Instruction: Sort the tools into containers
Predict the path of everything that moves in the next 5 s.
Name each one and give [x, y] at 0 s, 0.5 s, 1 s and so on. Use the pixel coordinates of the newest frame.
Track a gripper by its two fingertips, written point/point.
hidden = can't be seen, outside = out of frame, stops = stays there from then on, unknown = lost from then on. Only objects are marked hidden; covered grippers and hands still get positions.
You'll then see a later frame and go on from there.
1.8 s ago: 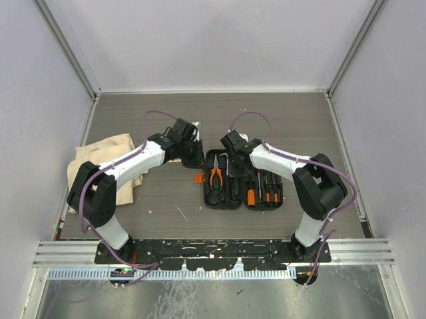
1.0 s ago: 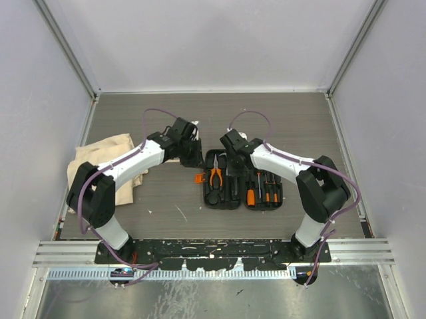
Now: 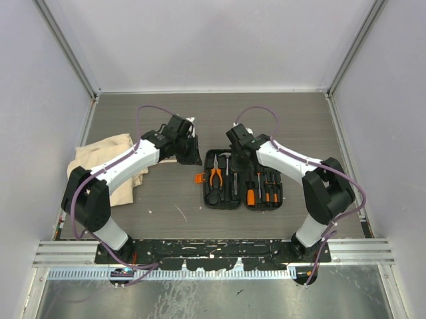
robot's right gripper: [234, 172]/[236, 172] [234, 176]/[236, 176] [234, 177]/[235, 177] [231, 171]/[234, 171] [233, 175]/[236, 175] [234, 176]/[236, 176] [234, 177]/[236, 177] [235, 179]/[235, 179] [234, 178]/[234, 178] [239, 163]/[242, 163] [241, 172]/[244, 172]

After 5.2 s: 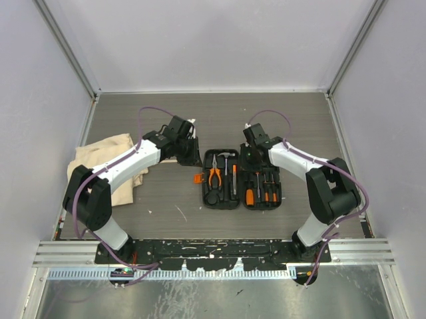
black tool case with orange latch: [242, 179] [239, 180] [236, 180] [234, 181] [234, 181] [234, 179] [232, 175] [223, 174] [217, 175] [217, 175] [224, 176]
robot's left gripper: [199, 165]/[201, 165] [197, 168]/[199, 167] [191, 169]/[194, 169] [190, 173]/[193, 172] [193, 177]/[195, 177] [194, 179]/[196, 179] [194, 178]/[196, 178] [192, 178]/[194, 178] [188, 165]/[194, 164] [168, 161]/[176, 160] [166, 173]/[173, 172]
robot's right gripper: [239, 172]/[242, 172] [231, 174]/[235, 173] [249, 161]/[255, 161] [269, 174]/[279, 178] [263, 176]/[271, 180] [264, 175]/[268, 177] [261, 166]/[266, 168] [238, 153]/[244, 153] [218, 156]/[224, 156] [209, 159]/[215, 158] [210, 171]/[215, 171]

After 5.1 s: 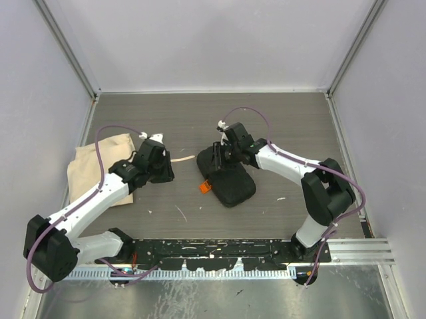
black tool case with orange latch: [226, 176] [226, 176] [228, 176] [237, 173] [240, 175] stops
robot's left gripper: [166, 176]/[173, 175] [175, 181]/[184, 180] [181, 182]/[190, 181] [187, 182]/[195, 180] [189, 181]/[198, 178] [180, 180]/[189, 177] [163, 176]/[173, 171] [163, 182]/[173, 176] [164, 182]/[173, 177] [165, 183]/[174, 178] [169, 181]/[178, 176]
robot's right gripper: [209, 171]/[215, 170] [219, 169]/[230, 167] [220, 172]/[234, 168] [233, 167]/[247, 169] [242, 165]/[258, 166] [230, 169]/[244, 167] [205, 185]/[214, 180] [208, 185]/[214, 181] [211, 186]/[215, 184] [213, 185]/[215, 183] [213, 182]/[214, 181]

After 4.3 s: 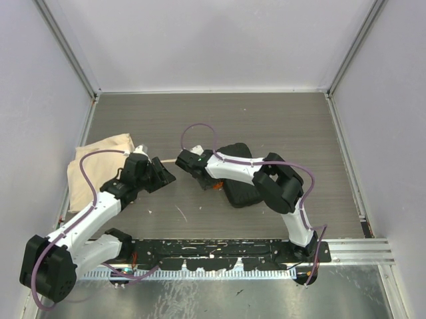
robot's left gripper: [165, 183]/[174, 178] [166, 182]/[175, 177] [175, 183]/[184, 178] [185, 183]/[192, 178] [171, 173]/[180, 168] [154, 176]/[162, 168] [154, 181]/[163, 173] [155, 181]/[163, 174] [157, 184]/[164, 177] [168, 180]/[175, 173] [193, 179]/[199, 173]
robot's right gripper: [212, 185]/[216, 183] [213, 184]/[215, 183] [214, 175]/[214, 174] [214, 174]/[217, 173] [214, 156]/[225, 146] [209, 179]/[207, 161] [216, 189]/[208, 173] [218, 188]/[210, 173] [216, 185]/[213, 178] [213, 182]/[211, 173] [216, 179]/[215, 170]

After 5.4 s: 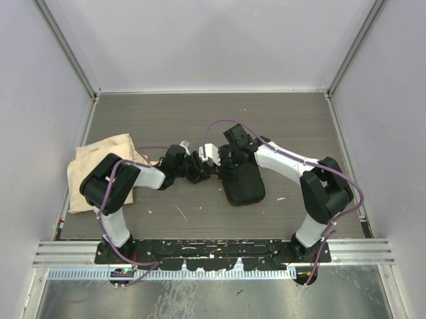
robot's left gripper: [210, 176]/[215, 171] [215, 180]/[220, 176] [214, 180]/[220, 176] [213, 177]/[219, 174] [216, 176]/[223, 173] [217, 175]/[223, 172] [216, 176]/[224, 172] [220, 177]/[228, 174] [220, 178]/[230, 173] stops
robot's right gripper: [218, 178]/[218, 169] [219, 177]/[219, 170] [219, 172]/[222, 158] [243, 162]/[256, 156] [251, 165]/[264, 161] [252, 162]/[265, 159] [255, 161]/[270, 163] [253, 164]/[267, 166] [251, 166]/[265, 168] [249, 169]/[263, 171] [248, 167]/[261, 169]

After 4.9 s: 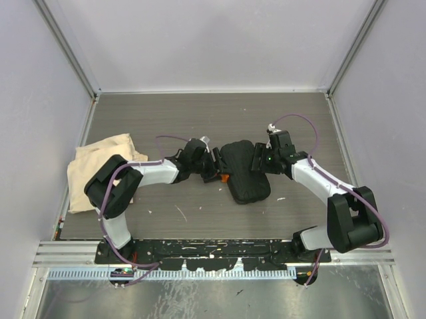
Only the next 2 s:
robot's left gripper: [223, 178]/[233, 172] [224, 177]/[234, 170] [221, 177]/[233, 170] [202, 159]/[222, 156] [142, 146]/[168, 142]
robot's right gripper: [249, 168]/[262, 170] [247, 165]/[259, 167] [247, 165]/[259, 167] [245, 161]/[262, 165] [262, 147]/[284, 151]

